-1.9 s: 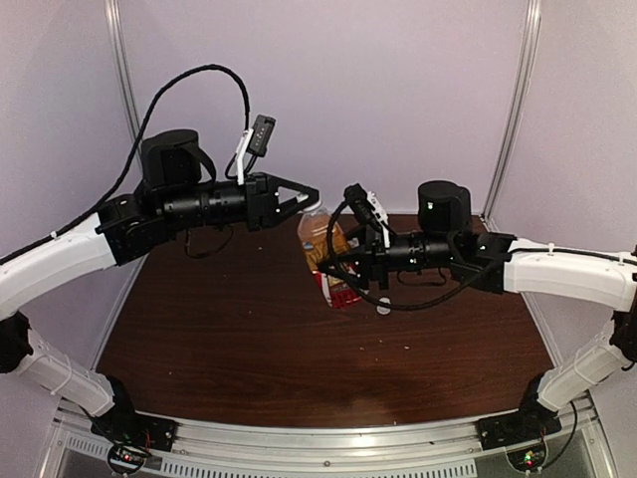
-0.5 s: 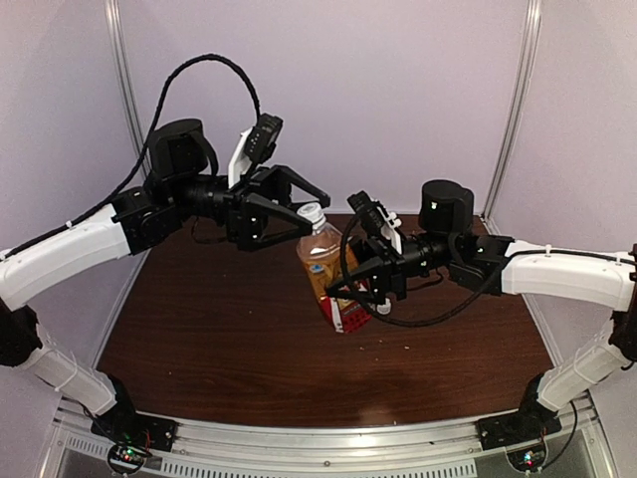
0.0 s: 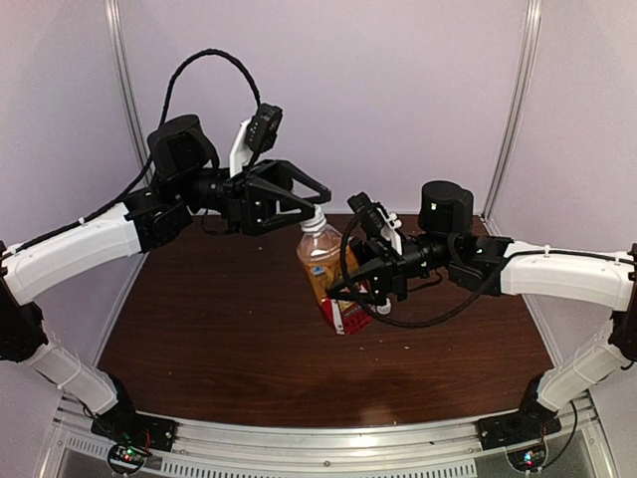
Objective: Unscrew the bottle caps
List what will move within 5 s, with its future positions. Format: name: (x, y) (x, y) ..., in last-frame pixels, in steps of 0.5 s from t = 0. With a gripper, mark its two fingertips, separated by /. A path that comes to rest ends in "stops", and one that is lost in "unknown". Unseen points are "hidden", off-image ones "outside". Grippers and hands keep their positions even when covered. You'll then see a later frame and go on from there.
bottle with orange and red label: (332, 276) (332, 276) (333, 277) (332, 264) (331, 264) (331, 266) (333, 268) (333, 271) (332, 272) (333, 263) (333, 259)
white bottle cap: (312, 214) (312, 215) (310, 217) (310, 206) (310, 206) (310, 207) (313, 208) (316, 205) (313, 206) (314, 197) (313, 198)
robot's left gripper: (329, 196)/(314, 211) (332, 203)/(317, 218) (328, 210)/(321, 218) (317, 195)/(322, 197) (314, 198)/(321, 199) (308, 191)/(320, 198) (316, 180)/(307, 201) (333, 195)/(316, 213) (330, 198)/(318, 209) (327, 188)/(326, 193) (318, 189)/(327, 192)
robot's right gripper: (329, 292)/(319, 275) (329, 292)/(319, 275) (328, 293)/(320, 277) (323, 272)/(327, 257) (324, 273)/(329, 258) (325, 277)/(327, 261) (328, 283)/(323, 266) (329, 285)/(319, 270) (328, 287)/(318, 271) (324, 275)/(321, 259) (325, 268)/(328, 253)

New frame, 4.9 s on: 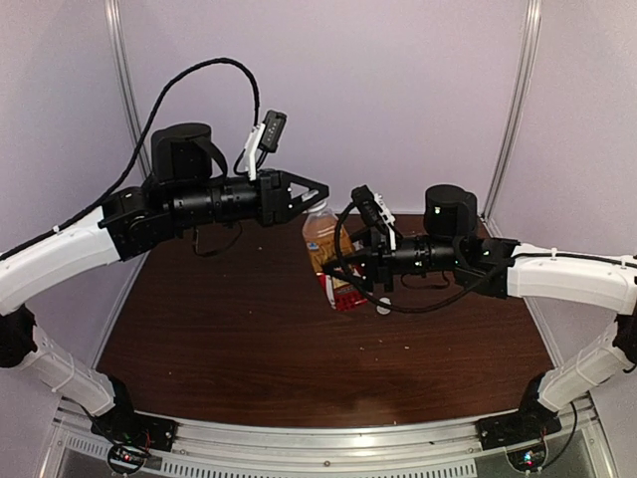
bottle with orange and red label: (333, 259) (332, 262) (334, 268) (333, 271) (332, 272) (332, 273) (329, 263) (329, 259) (330, 257) (331, 256) (333, 263)
robot's left gripper: (318, 189)/(326, 191) (322, 190)/(336, 196) (315, 183)/(324, 196) (332, 197)/(314, 219) (335, 200)/(316, 218) (328, 200)/(316, 210) (322, 190)/(320, 196) (310, 191)/(317, 192) (316, 188)/(324, 190) (317, 187)/(328, 195) (322, 184)/(310, 208)
robot's right gripper: (325, 268)/(328, 253) (325, 271)/(327, 256) (327, 279)/(325, 263) (328, 285)/(319, 270) (328, 285)/(318, 271) (328, 287)/(318, 273) (324, 278)/(320, 263) (321, 267)/(327, 253) (322, 264)/(328, 250) (323, 263)/(326, 248) (327, 276)/(322, 260)

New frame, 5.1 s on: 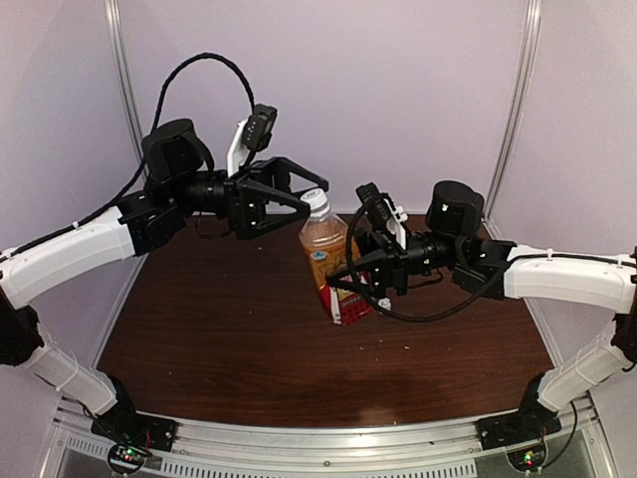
bottle with orange and red label: (334, 265) (333, 268) (333, 268) (333, 269) (333, 264) (333, 256) (337, 252) (340, 251) (345, 248) (355, 239) (358, 244)
white bottle cap: (315, 199) (315, 202) (314, 202) (314, 203) (314, 200) (314, 193) (297, 181) (279, 186) (269, 234) (273, 291) (284, 322)
robot's left gripper: (326, 186)/(309, 210) (330, 189)/(313, 206) (328, 188)/(314, 201) (328, 191)/(316, 203) (327, 198)/(319, 205) (323, 186)/(325, 190) (297, 175)/(305, 176) (285, 170)/(293, 171) (264, 232)/(273, 235) (271, 281)/(280, 285) (283, 315)/(291, 319)
robot's right gripper: (329, 279)/(321, 262) (328, 282)/(319, 266) (328, 282)/(319, 266) (328, 283)/(319, 267) (328, 283)/(320, 267) (325, 264)/(328, 250) (329, 260)/(337, 247) (331, 259)/(338, 245) (336, 257)/(340, 244) (344, 247)/(347, 235) (348, 253)/(351, 241)

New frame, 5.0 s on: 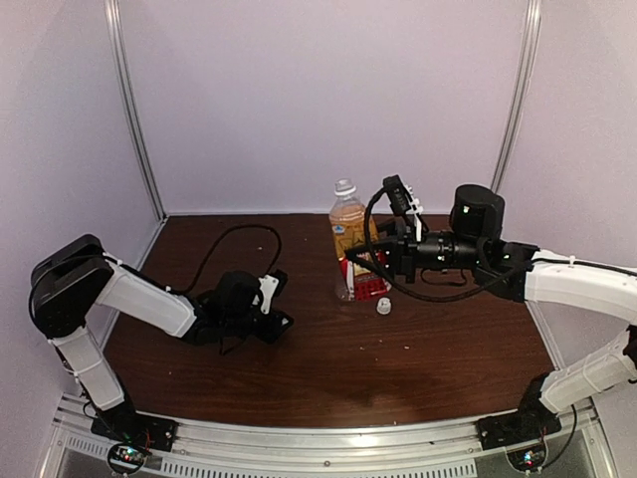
bottle with orange and red label: (358, 244) (359, 243) (360, 244) (360, 247) (360, 250) (358, 257) (347, 263) (340, 268) (336, 270) (331, 270) (326, 271)
robot's left gripper: (283, 317)/(291, 321) (281, 320)/(290, 324) (278, 317)/(290, 323) (263, 308)/(286, 320) (249, 248)/(281, 262) (272, 198)/(290, 218) (313, 201)/(321, 215) (322, 210)/(326, 221) (327, 218)/(328, 225) (327, 219)/(328, 225) (316, 217)/(319, 224)
robot's right gripper: (348, 253)/(351, 241) (349, 253)/(352, 241) (350, 252)/(353, 240) (351, 257)/(354, 246) (351, 261)/(354, 248) (349, 269)/(350, 256) (337, 277)/(336, 263) (330, 283)/(328, 268) (329, 285)/(328, 271) (328, 288)/(328, 268) (327, 290)/(332, 262)

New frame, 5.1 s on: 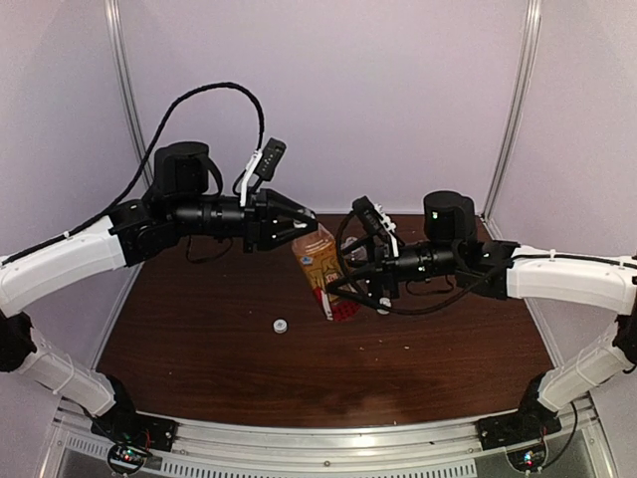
bottle with orange and red label: (325, 271) (293, 267) (273, 266) (270, 267) (271, 267) (274, 268) stops
robot's left gripper: (313, 217)/(316, 225) (287, 221)/(295, 230) (262, 235)/(273, 242) (264, 231)/(275, 236) (267, 233)/(279, 238) (271, 238)/(282, 243) (269, 237)/(285, 243) (259, 233)/(291, 244) (226, 217)/(264, 225) (205, 215)/(242, 219) (177, 205)/(215, 217)
robot's right gripper: (328, 289)/(334, 261) (339, 270)/(357, 244) (373, 256)/(404, 242) (402, 260)/(435, 251) (400, 262)/(434, 254) (398, 264)/(432, 256) (398, 264)/(432, 257) (399, 264)/(433, 257) (405, 262)/(442, 251) (414, 243)/(450, 234) (439, 221)/(476, 215)

